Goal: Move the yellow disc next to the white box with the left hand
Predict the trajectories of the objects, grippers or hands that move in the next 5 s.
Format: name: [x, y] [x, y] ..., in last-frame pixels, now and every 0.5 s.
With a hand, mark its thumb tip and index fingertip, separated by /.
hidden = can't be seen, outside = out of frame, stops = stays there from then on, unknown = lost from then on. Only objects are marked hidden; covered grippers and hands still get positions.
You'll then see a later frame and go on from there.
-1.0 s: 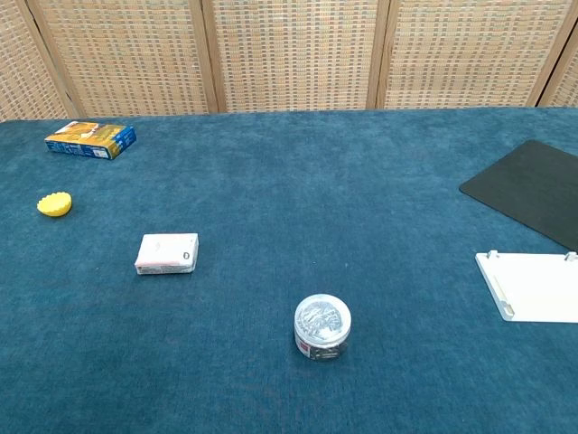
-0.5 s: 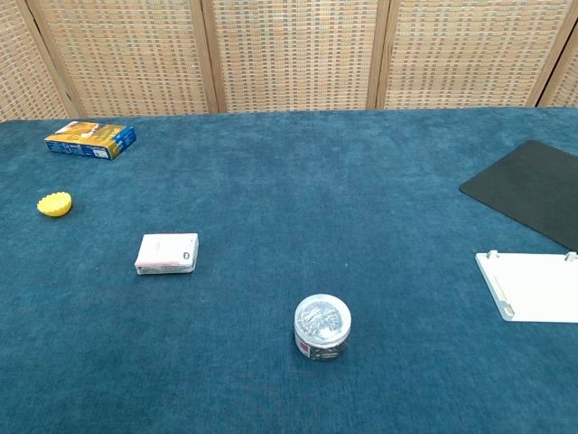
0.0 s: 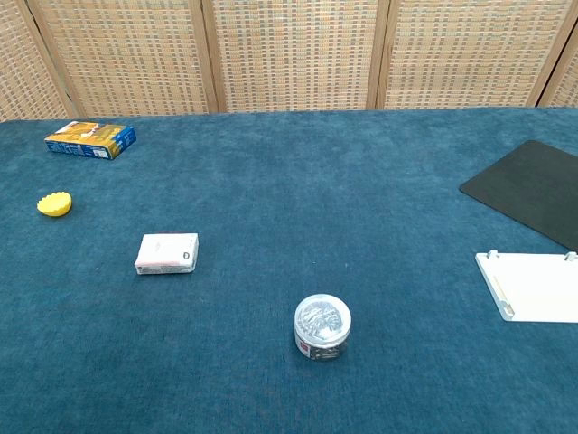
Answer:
yellow scalloped disc: [54, 204] [54, 204] [54, 204] [54, 204] [54, 204] [54, 204] [54, 205] [51, 209] [57, 201] [79, 176] [129, 196]
left robot hand: outside outside outside outside [18, 206]/[41, 174] [40, 214]/[60, 185] [44, 220]/[62, 194] [51, 224]/[65, 199] [59, 215]/[73, 194] [80, 191]/[96, 172] [126, 213]/[151, 193]

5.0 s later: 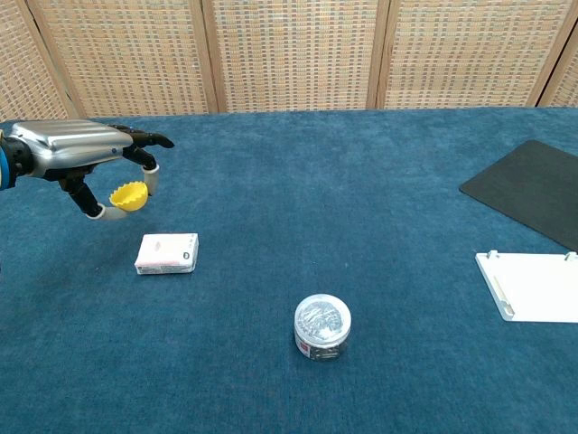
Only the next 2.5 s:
yellow scalloped disc: [129, 196] [146, 237] [147, 258] [147, 274] [152, 285] [156, 287]
left robot hand: [126, 213]/[151, 193] [138, 257]/[171, 235] [138, 277]/[172, 256] [137, 293]/[172, 273] [135, 296]/[182, 268] [137, 268]/[202, 217]

